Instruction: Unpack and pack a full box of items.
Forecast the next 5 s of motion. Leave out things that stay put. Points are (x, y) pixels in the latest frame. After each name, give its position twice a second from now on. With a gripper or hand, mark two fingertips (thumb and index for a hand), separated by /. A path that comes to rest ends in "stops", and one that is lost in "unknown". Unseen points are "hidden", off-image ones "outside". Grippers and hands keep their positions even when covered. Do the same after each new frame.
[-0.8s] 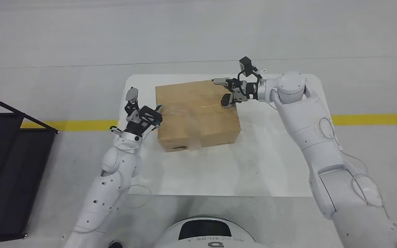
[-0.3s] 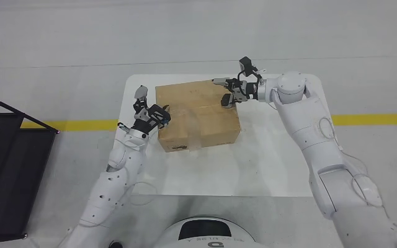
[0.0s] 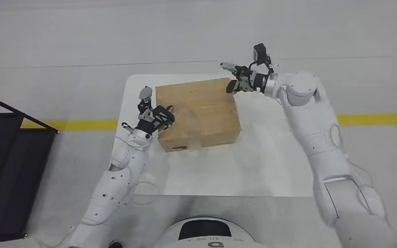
clear packing tape strip: (190, 122) (191, 123) (191, 123) (191, 124) (191, 125) (193, 125) (195, 125) (198, 125) (200, 123) (196, 113) (196, 110)
robot's left gripper: (145, 87)/(172, 108) (149, 89)/(175, 110) (142, 91)/(174, 109) (160, 84)/(185, 109) (175, 76)/(196, 104) (190, 68)/(209, 99) (145, 70)/(180, 94) (160, 91)/(187, 118) (182, 85)/(203, 116) (190, 75)/(209, 107) (188, 71)/(210, 101)
robot's right gripper: (222, 62)/(228, 87) (231, 56)/(238, 78) (223, 83)/(244, 82) (223, 83)/(243, 82) (223, 83)/(243, 82) (223, 83)/(243, 82) (229, 76)/(245, 75) (264, 95)/(264, 90) (263, 102)/(264, 98) (264, 102)/(266, 98) (263, 102)/(267, 98)

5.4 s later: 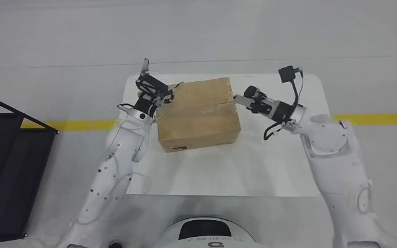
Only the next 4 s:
robot's left gripper: (144, 60)/(184, 85) (113, 97)/(152, 113) stops
robot's right gripper: (234, 99)/(245, 92) (218, 96)/(231, 95) (180, 118)/(197, 112) (158, 112)/(176, 114) (169, 111)/(191, 112) (180, 105)/(201, 108) (194, 97)/(216, 107) (214, 86)/(234, 101) (239, 73)/(253, 91)

